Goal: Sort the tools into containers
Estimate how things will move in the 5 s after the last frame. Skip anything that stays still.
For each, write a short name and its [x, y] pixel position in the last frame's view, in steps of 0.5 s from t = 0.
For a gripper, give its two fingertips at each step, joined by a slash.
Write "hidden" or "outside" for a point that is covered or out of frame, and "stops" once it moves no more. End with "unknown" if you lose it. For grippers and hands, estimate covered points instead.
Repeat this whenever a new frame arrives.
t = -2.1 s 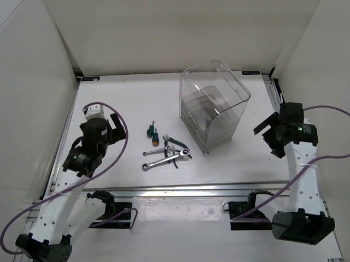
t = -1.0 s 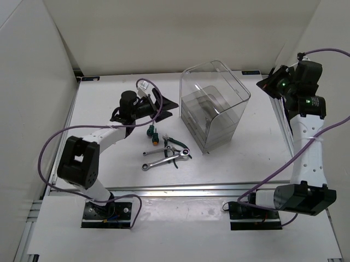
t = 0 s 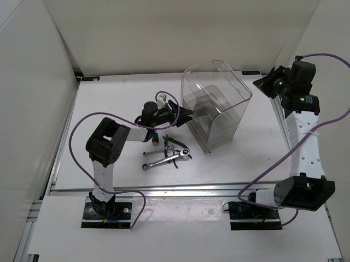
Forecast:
clear plastic organizer with hinged lid and drawers: [214, 105] [215, 105] [215, 104] [214, 103] [213, 102] [212, 101] [211, 100] [209, 98] [210, 95] [211, 94] [213, 93]
robot's left gripper: [192, 118]/[193, 112] [195, 113]/[195, 113] [189, 113]/[189, 113] [181, 101]/[181, 101] [181, 96]/[181, 96] [181, 93]/[181, 93] [179, 91]/[179, 91] [169, 94]/[171, 85] [156, 114]/[169, 120] [158, 144]/[167, 154] [153, 153]/[161, 161]
robot's right gripper: [254, 82]/[254, 82] [253, 85]/[253, 85] [253, 85]/[253, 85] [255, 80]/[258, 84] [243, 86]/[245, 93] [211, 96]/[215, 103] [203, 97]/[206, 101] [208, 88]/[208, 88] [213, 77]/[213, 77] [218, 74]/[218, 74] [224, 73]/[224, 73]

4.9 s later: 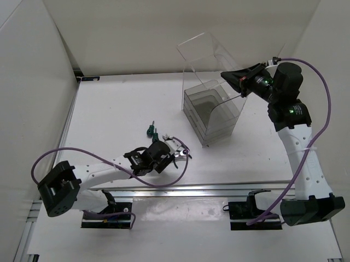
clear plastic organizer with hinged lid and drawers: [212, 93] [216, 91] [221, 88] [224, 86] stops
robot's left gripper: [154, 153]/[163, 162] [154, 149]/[161, 156] [155, 145]/[163, 152] [153, 147]/[162, 154] [147, 157]/[154, 162] [152, 161]/[161, 167] [153, 158]/[159, 163] [157, 159]/[158, 161] [155, 159]/[158, 161] [156, 157]/[168, 167] [170, 158]/[181, 171]
robot's right gripper: [223, 73]/[223, 73] [233, 64]/[233, 64] [264, 42]/[253, 52] [272, 35]/[259, 47] [276, 32]/[262, 45] [277, 32]/[263, 44] [279, 32]/[265, 44] [279, 31]/[265, 44] [281, 31]/[266, 43] [282, 31]/[267, 43] [289, 34]/[274, 46]

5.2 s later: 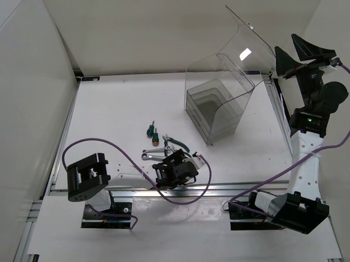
large silver ratchet wrench: [166, 158] [166, 159] [166, 159] [167, 165] hidden hidden [182, 70] [202, 84] [207, 92] [209, 104] [209, 108]
robot's left gripper: [173, 157]/[183, 171] [177, 157]/[186, 170] [179, 153]/[187, 163] [181, 157]/[182, 158] [181, 154]/[182, 156] [188, 111]/[190, 112] [174, 41]/[177, 41] [193, 64]/[194, 64] [199, 74]/[200, 73] [199, 89]/[201, 87] [196, 94]/[207, 84]
robot's right gripper: [293, 34]/[278, 45] [295, 34]/[280, 45] [296, 33]/[280, 44] [295, 32]/[279, 44] [297, 32]/[282, 43] [299, 34]/[283, 45] [297, 42]/[281, 52] [297, 42]/[281, 52] [297, 46]/[281, 55] [299, 44]/[283, 53] [300, 43]/[284, 52]

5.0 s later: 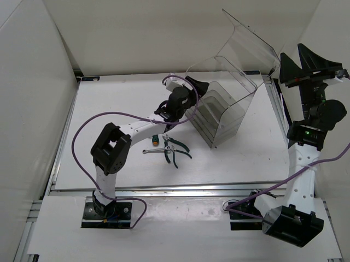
robot's left gripper: [197, 94]/[207, 84] [196, 78]/[209, 70] [184, 100]/[199, 96] [150, 113]/[162, 107] [163, 148]/[165, 135] [160, 158]/[161, 144] [160, 158]/[162, 147] [164, 155]/[165, 146] [163, 154]/[164, 146] [161, 151]/[162, 142] [162, 148]/[162, 147]
robot's right gripper: [300, 43]/[284, 52] [300, 42]/[284, 51] [299, 43]/[284, 52] [296, 46]/[281, 55] [291, 48]/[277, 57] [292, 47]/[277, 56] [295, 42]/[280, 51] stops

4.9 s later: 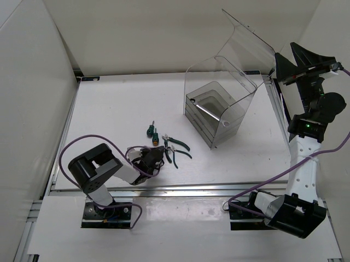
clear plastic organizer with hinged lid and drawers: [227, 88] [227, 88] [227, 88] [227, 88] [227, 88] [227, 88] [227, 88] [226, 88] [224, 90] [220, 92] [217, 95]
small silver ratchet wrench: [157, 149] [158, 137] [186, 89] [201, 98] [216, 107] [220, 110] stops
robot's left gripper: [162, 148]/[162, 147] [159, 135]/[159, 135] [196, 93]/[196, 93] [211, 107]/[216, 101] [190, 106]/[199, 96] [152, 110]/[160, 98] [144, 112]/[152, 100] [150, 116]/[157, 105] [153, 117]/[160, 105] [153, 117]/[160, 105] [153, 119]/[160, 107]
robot's right gripper: [292, 42]/[278, 52] [291, 48]/[277, 57] [291, 54]/[276, 62] [293, 54]/[278, 61] [291, 54]/[277, 62] [297, 20]/[291, 32] [285, 42]/[285, 42] [275, 43]/[275, 43] [256, 48]/[256, 48] [256, 54]/[257, 54] [254, 59]/[254, 59]

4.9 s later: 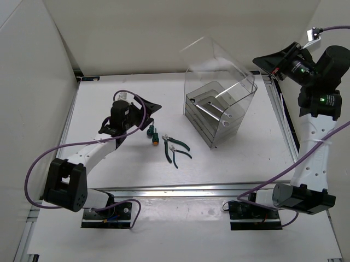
clear plastic organizer with hinged lid and drawers: [217, 94] [218, 98] [218, 100] [218, 100] [220, 100] [220, 99] [220, 99] [222, 99] [225, 98] stops
large silver ratchet wrench: [209, 112] [209, 112] [209, 112] [209, 112] [211, 111] [211, 111] [211, 111] [213, 110] [215, 109] stops
small silver ratchet wrench: [220, 110] [220, 110] [220, 110] [220, 110] [221, 109] [222, 108] [222, 108] [224, 107] [226, 106] stops
robot's left gripper: [153, 118]/[160, 107] [157, 122]/[162, 109] [180, 124]/[184, 114] [191, 123]/[193, 115] [195, 121]/[197, 115] [191, 128]/[194, 120] [193, 121]/[195, 114] [197, 115]/[199, 109] [201, 116]/[202, 113] [204, 113]/[204, 113] [194, 116]/[194, 116]
robot's right gripper: [254, 59]/[254, 59] [254, 62]/[255, 63] [253, 66]/[253, 67] [255, 65]/[256, 66] [259, 64]/[259, 65] [259, 65]/[259, 66] [258, 67]/[258, 68] [257, 68]/[258, 69] [257, 68]/[257, 69] [256, 68]/[256, 69] [255, 70]/[255, 71]

